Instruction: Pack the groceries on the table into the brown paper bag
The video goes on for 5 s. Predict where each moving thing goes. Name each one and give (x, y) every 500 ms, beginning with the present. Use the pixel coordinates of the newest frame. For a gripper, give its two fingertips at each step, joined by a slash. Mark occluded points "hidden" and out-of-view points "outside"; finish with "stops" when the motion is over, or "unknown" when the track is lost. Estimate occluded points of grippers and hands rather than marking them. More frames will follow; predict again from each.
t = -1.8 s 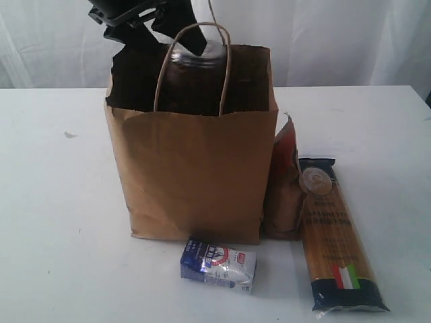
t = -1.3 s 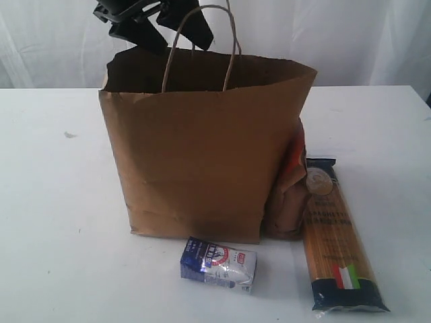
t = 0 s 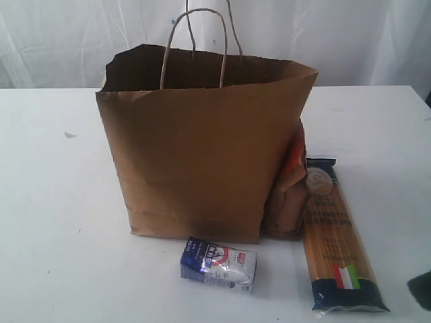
blue and white packet: (218, 265) (218, 265) (218, 265) (218, 265) (218, 265) (218, 265) (216, 266) (215, 267) (216, 263) (236, 219) (296, 59)
robot's right gripper: outside/(411, 300) outside/(398, 322) outside/(384, 320) (299, 308)/(315, 262) (240, 289)/(254, 239) (227, 287)/(241, 243) (214, 272)/(230, 230) (216, 292)/(230, 250) (219, 299)/(231, 263) (243, 281)/(259, 239) (319, 91)/(334, 44)

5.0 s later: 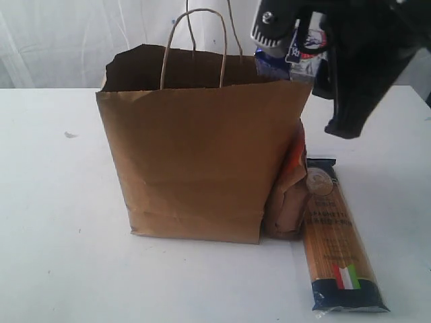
blue and white packet: (296, 59) (257, 67) (241, 77) (235, 74) (228, 72) hidden (244, 98) stops
robot's right gripper: (319, 91)/(334, 44) (282, 92)/(285, 54) (267, 99)/(267, 61) (257, 73)/(261, 31) (234, 68)/(238, 23) (227, 68)/(233, 11) (246, 32)/outside outside (342, 159)/(399, 143) (284, 173)/(330, 162) (295, 159)/(314, 153)

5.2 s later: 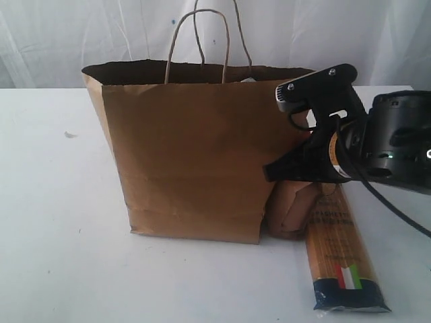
brown pouch with orange label: (294, 184) (301, 204) (306, 225) (305, 246) (316, 267) (310, 265) (309, 265) (311, 266) (321, 241) (355, 126) (359, 81)
robot's right gripper: (309, 157)/(310, 156) (329, 153)/(329, 153) (334, 204)/(335, 204) (344, 252)/(344, 252) (373, 266)/(373, 266) (330, 266)/(370, 229) (294, 253)/(326, 213) (290, 272)/(318, 235) (294, 260)/(312, 238) (337, 136)/(361, 114) (352, 73)/(379, 48)

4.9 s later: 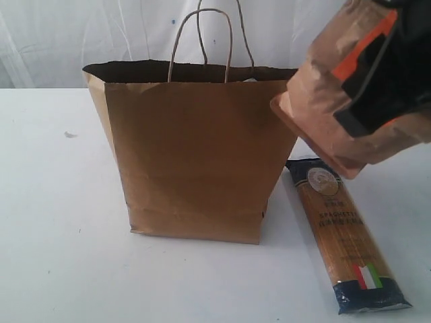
brown pouch with orange label: (359, 86) (360, 61) (384, 22) (360, 11) (337, 0) (313, 0) (313, 0) (294, 0) (265, 0) (252, 3) (244, 33)
robot's left gripper: outside outside/(38, 161) (99, 40)/(119, 65) (116, 36)/(118, 38) (140, 71)/(142, 74) (148, 85)/(149, 88) (154, 58)/(155, 61) (166, 107)/(166, 110) (166, 104)/(167, 107) (168, 111)/(168, 114) (168, 112)/(168, 115)
robot's right gripper: (348, 90)/(374, 66) (356, 58)/(383, 31) (384, 20)/outside outside outside outside outside outside outside outside (229, 24)/outside

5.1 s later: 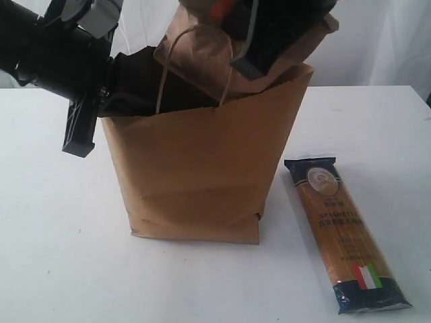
brown pouch with orange label: (242, 40) (214, 48) (212, 57) (210, 67) (209, 78) (207, 86) stops
robot's left gripper: (167, 111)/(168, 114) (167, 111)/(168, 113) (167, 111)/(168, 113) (167, 111)/(168, 113) (145, 59)/(146, 63) (46, 10)/(48, 13) outside (3, 215)/(5, 214) outside outside outside
robot's right gripper: (227, 33)/(242, 6) (195, 44)/(205, 21) (187, 43)/(204, 5) (177, 24)/outside outside outside outside (425, 215)/outside (391, 219)/outside (318, 191)/(372, 177) (331, 187)/(376, 177)

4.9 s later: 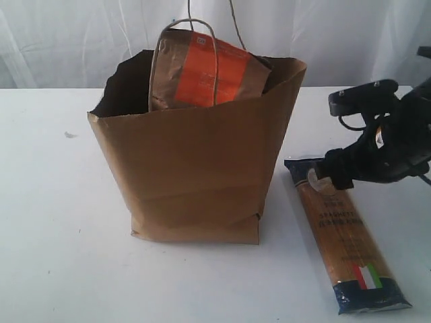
brown pouch with orange label: (207, 86) (207, 86) (207, 86) (207, 86) (207, 86) (207, 86) (207, 86) (207, 87) (213, 122) (214, 132) (216, 141)
spaghetti packet: (343, 236) (343, 236) (343, 236) (346, 238) (364, 229) (370, 172) (389, 57) (293, 24) (218, 13) (204, 24) (189, 35)
robot's right gripper: (331, 179)/(380, 170) (305, 184)/(344, 174) (290, 190)/(341, 177) (294, 192)/(331, 183) (315, 168)/(335, 164) (341, 101)/(366, 96) outside outside outside outside outside

